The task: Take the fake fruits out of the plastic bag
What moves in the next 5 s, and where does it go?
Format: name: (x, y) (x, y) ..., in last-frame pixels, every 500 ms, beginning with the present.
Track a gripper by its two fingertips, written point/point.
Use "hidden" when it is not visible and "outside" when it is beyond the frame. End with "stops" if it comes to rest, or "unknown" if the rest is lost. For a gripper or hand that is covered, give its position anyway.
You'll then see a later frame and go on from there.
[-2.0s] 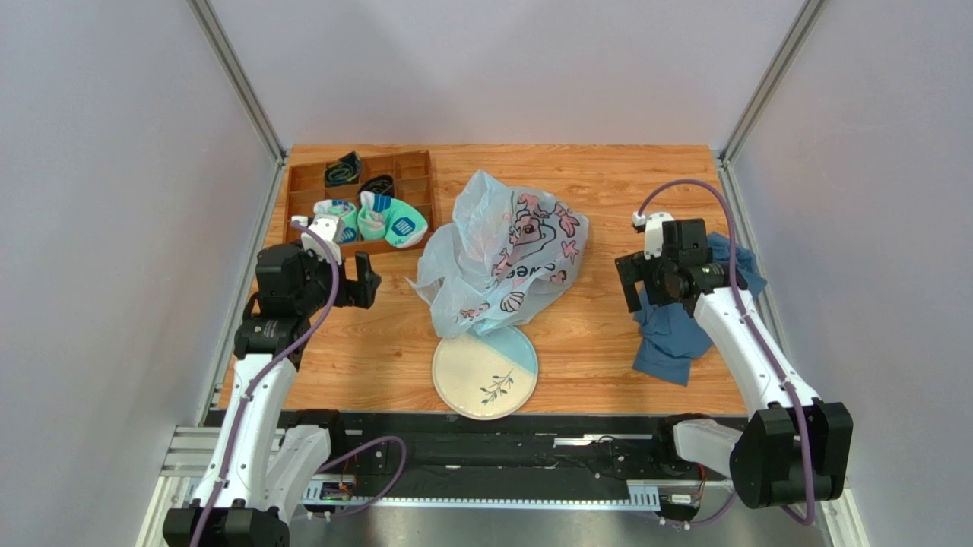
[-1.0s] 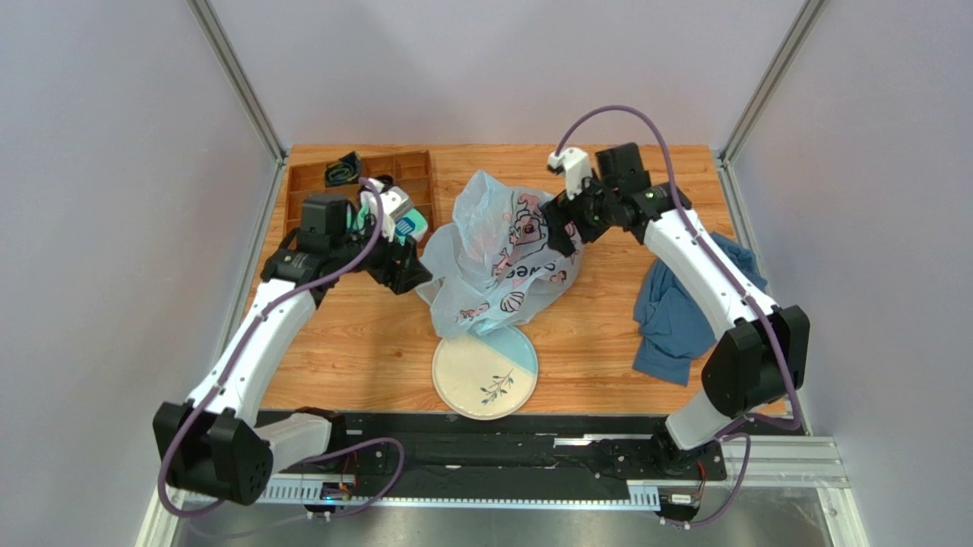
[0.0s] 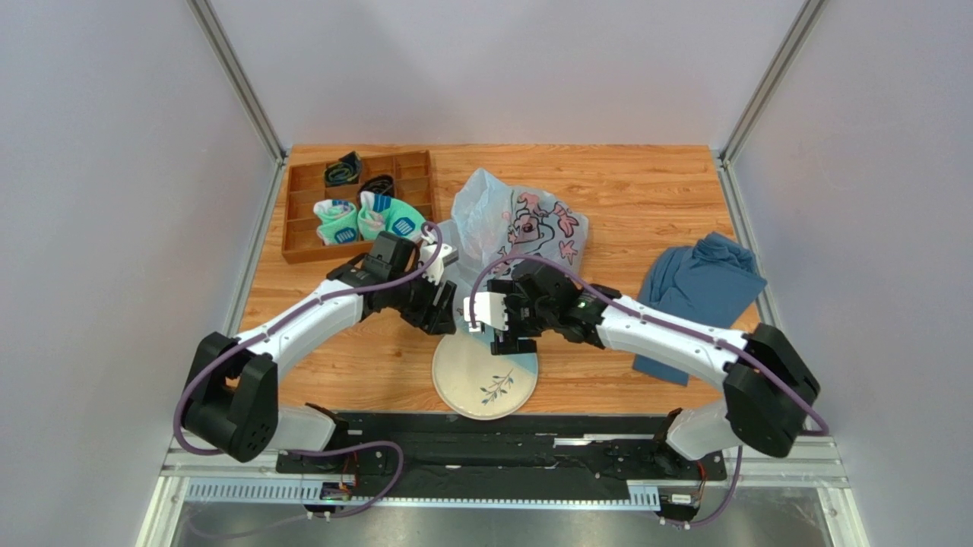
light blue printed plastic bag: (506, 252) (513, 223) (521, 227) (520, 222) (519, 219) (530, 203) (539, 226) (543, 235) (541, 236) (533, 230) (532, 228)
red apple: hidden (503, 249) (505, 259) (506, 260) hidden (523, 239) (537, 250) (538, 251) (542, 254) (545, 247) (551, 248)
yellow pear: hidden (497, 220) (501, 220) (504, 222) (505, 222) (506, 222) stops
orange: hidden (480, 245) (482, 243) (482, 244) (482, 246) (499, 240) (510, 257) stops
robot's left gripper: (438, 319)/(454, 330) (468, 234)/(468, 234) (496, 169)/(496, 169) (488, 189)/(488, 189) (482, 198)/(482, 198) (488, 148)/(488, 148) (489, 214)/(489, 214) (494, 211)/(494, 211) (495, 209)/(495, 209) (485, 209)/(485, 209) (483, 210)/(483, 210)
robot's right gripper: (506, 340)/(504, 301) (564, 236)/(564, 236) (610, 179)/(627, 155) (507, 350)/(497, 310) (495, 324)/(487, 294) (598, 194)/(599, 194) (640, 331)/(636, 303) (588, 270)/(592, 231) (546, 292)/(549, 263) (537, 252)/(547, 222) (546, 257)/(554, 234)

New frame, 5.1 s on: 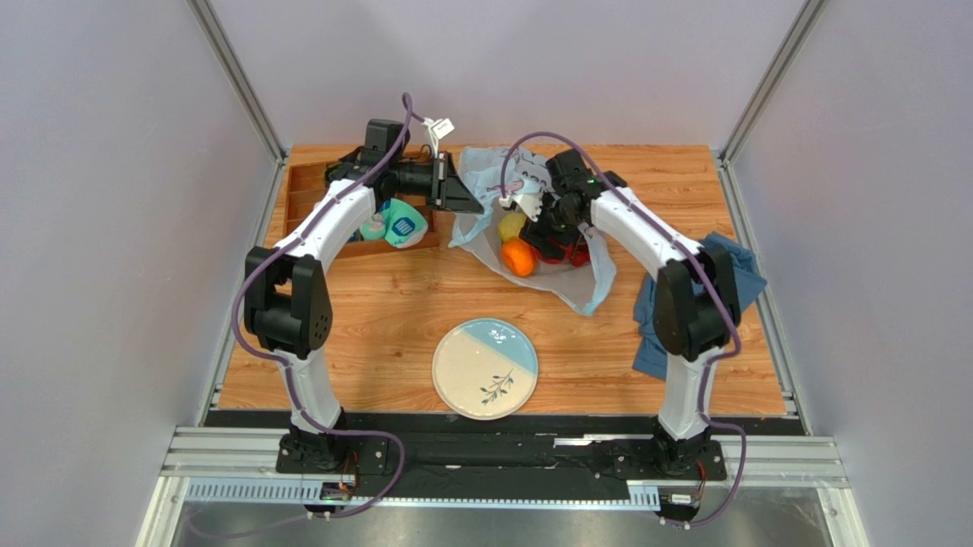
light blue printed plastic bag: (532, 228) (501, 217) (502, 216) (502, 217) (506, 222) (526, 222) (521, 222) (521, 222) (518, 220) stops
red apple: (552, 249) (517, 348) (500, 376) (510, 373) stops
red lychee bunch with leaf: (572, 249) (502, 269) (497, 263) (497, 263) hidden (521, 258) (518, 264) hidden (513, 270) (478, 314) (459, 366)
yellow pear: (512, 226) (476, 229) (476, 228) (476, 228) (476, 227) (485, 229) (489, 231) (485, 232) (483, 229) hidden (476, 230)
orange: (518, 257) (475, 260) stops
robot's right gripper: (546, 256)/(554, 232) (513, 354)/(510, 325) (497, 386)/(490, 359) (499, 360)/(492, 325) (494, 329)/(496, 301) (563, 250)/(576, 229) (509, 294)/(508, 265) (513, 280)/(512, 264) (515, 266)/(515, 266) (485, 280)/(485, 280) (468, 345)/(468, 343)

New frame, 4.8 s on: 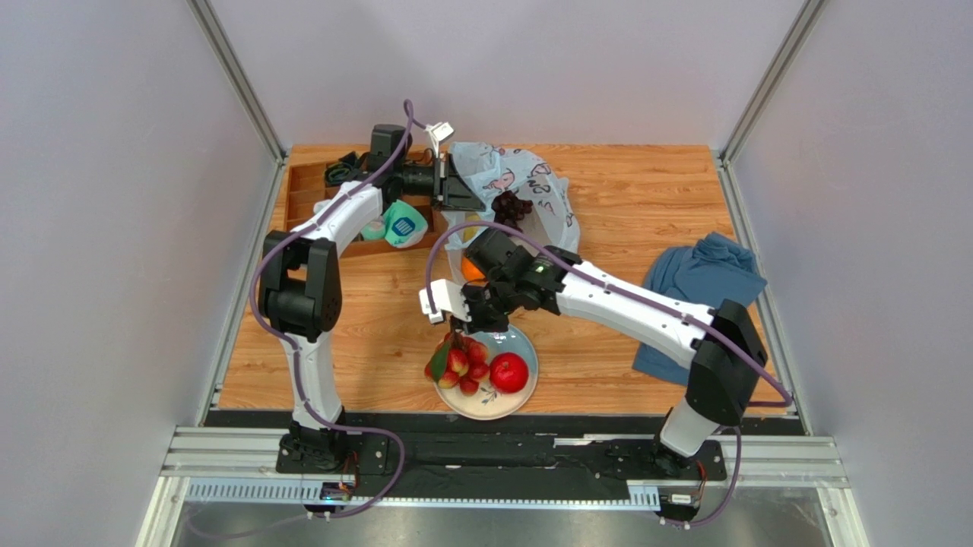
light blue printed plastic bag: (512, 219) (512, 219) (514, 223) (516, 220) (562, 213) (595, 220) (601, 222) (597, 227) (596, 233) (596, 234) (601, 226)
yellow pear: (476, 231) (476, 229) hidden hidden (546, 239) hidden (626, 257) (629, 260) (632, 272) (634, 277) (580, 263)
orange: (476, 264) hidden (477, 264) (478, 264) (571, 250) hidden hidden (648, 248) (650, 250) (651, 252) (646, 244)
dark purple grape bunch: (511, 210) (511, 213) (511, 213) (511, 213) (551, 214) (589, 220) (594, 219) (596, 221) (595, 225) hidden (612, 211)
robot's left gripper: (486, 207)/(486, 207) (485, 206)/(485, 206) (485, 203)/(485, 203) (485, 214)/(485, 214) (517, 195)/(517, 195) (536, 234)/(536, 234) (535, 246)/(535, 246) (534, 251)/(534, 251) (532, 252)/(532, 252) (533, 251)/(533, 251) (537, 237)/(537, 237)
robot's right gripper: (468, 331)/(468, 331) (472, 352)/(469, 336) (491, 297)/(494, 270) (501, 276)/(515, 251) (644, 268)/(671, 254) (605, 269)/(629, 252) (609, 267)/(636, 250) (605, 256)/(631, 237) (612, 274)/(637, 253) (622, 279)/(636, 266) (568, 281)/(580, 256)

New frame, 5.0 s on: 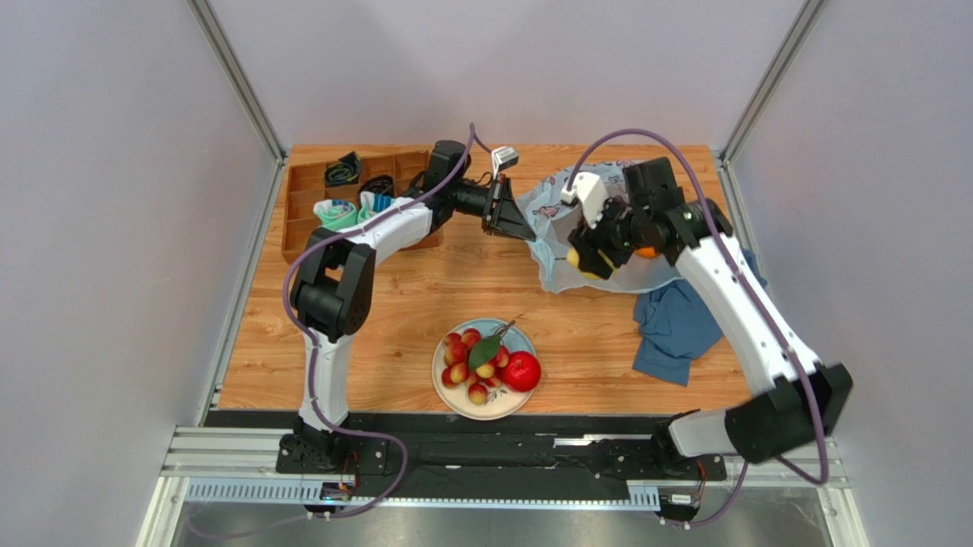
light blue printed plastic bag: (601, 226) (608, 223) (604, 222) (596, 218) (589, 216) (585, 215) (581, 214) (581, 214) (583, 215) stops
yellow pear: (584, 260) (541, 294) (513, 308) (516, 316) (513, 328) (506, 334) stops
orange: (646, 245) (646, 240) (642, 240) (633, 244) (628, 247) hidden hidden (627, 249) (631, 235) hidden (613, 222)
dark purple grape bunch: (613, 211) (608, 209) (604, 210) (596, 215) (590, 220) hidden hidden (585, 222) stops
robot's left gripper: (537, 238)/(537, 238) (534, 236)/(534, 236) (518, 232)/(518, 232) (510, 207)/(510, 207) (510, 207)/(510, 207) (506, 197)/(506, 197) (502, 192)/(502, 192) (503, 203)/(503, 203) (512, 213)/(512, 213) (511, 216)/(511, 216) (515, 196)/(515, 196)
robot's right gripper: (582, 268)/(597, 244) (526, 310)/(541, 293) (497, 311)/(513, 297) (503, 312)/(520, 297) (500, 329)/(517, 315) (490, 334)/(513, 313) (554, 286)/(576, 265) (594, 253)/(606, 243) (612, 238)/(640, 215) (628, 248)/(646, 232) (600, 223)/(624, 203)

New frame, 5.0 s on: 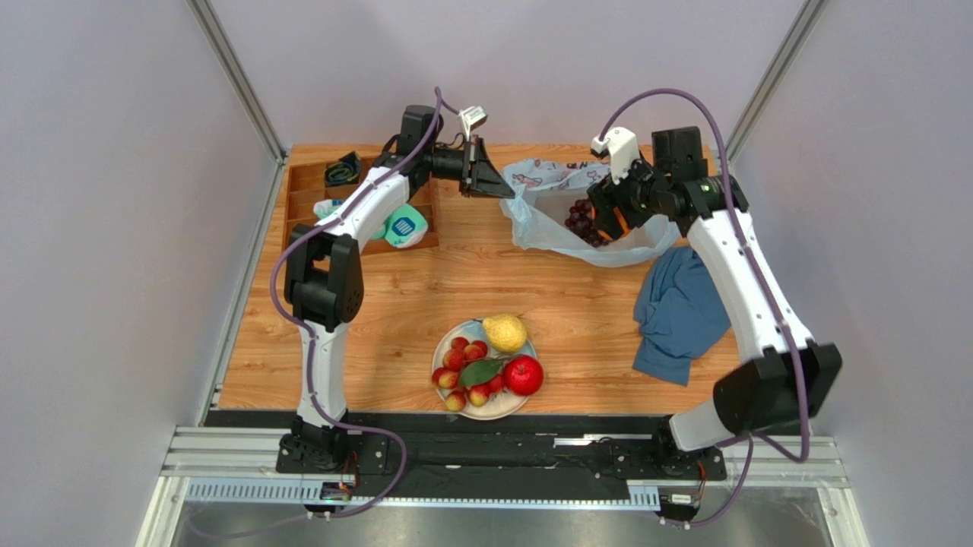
orange: (613, 222) (541, 333) (497, 401) (480, 415) hidden hidden (490, 404) stops
robot's left gripper: (515, 194)/(515, 194) (507, 198)/(513, 190) (444, 178)/(449, 170) (447, 182)/(451, 175) (449, 191)/(452, 183) (450, 194)/(452, 185) (460, 196)/(462, 188) (447, 198)/(455, 200) (474, 226)/(486, 230) (469, 257)/(482, 266) (472, 269)/(483, 280)
robot's right gripper: (597, 225)/(621, 203) (521, 355)/(522, 321) (511, 428)/(490, 396) (493, 433)/(471, 404) (494, 426)/(473, 398) (502, 424)/(477, 391) (512, 426)/(483, 384) (550, 306)/(558, 259) (588, 259)/(601, 246) (584, 234)/(601, 222) (599, 228)/(599, 227)

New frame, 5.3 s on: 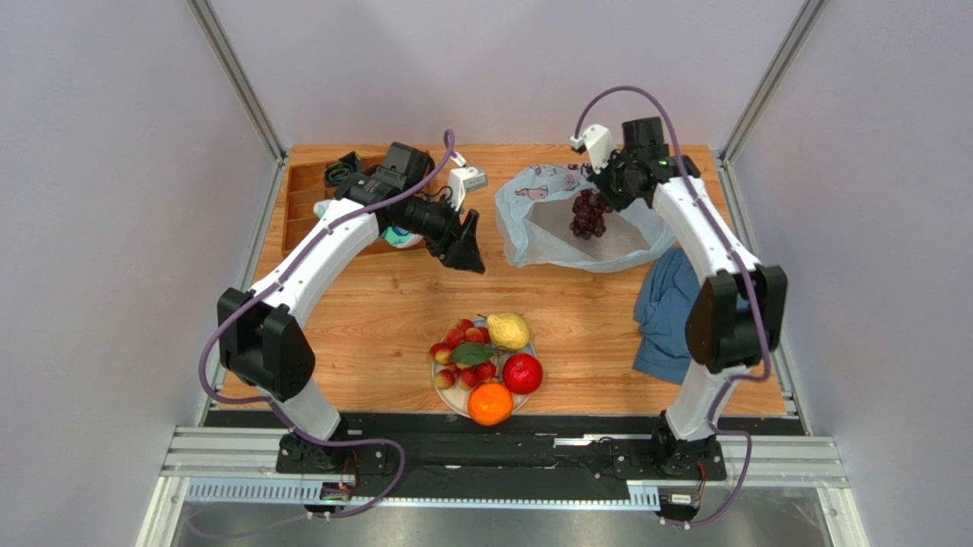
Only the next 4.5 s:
dark purple grape bunch: (590, 214) (606, 237) (551, 337) (519, 360) (504, 355) (498, 356) (487, 351) (481, 351) stops
robot's left gripper: (473, 256)/(484, 268) (448, 216)/(461, 232) (431, 215)/(447, 231) (429, 218)/(444, 234) (421, 229)/(436, 249) (421, 232)/(436, 251) (426, 234)/(441, 251) (429, 224)/(444, 241) (418, 194)/(438, 218) (366, 246)/(399, 258)
robot's right gripper: (607, 200)/(607, 199) (618, 225)/(618, 224) (564, 299)/(564, 298) (535, 333)/(535, 332) (512, 334)/(512, 333) (499, 331)/(499, 330) (479, 318)/(479, 317) (482, 322)/(485, 298) (486, 311)/(495, 276) (569, 284)/(603, 250)

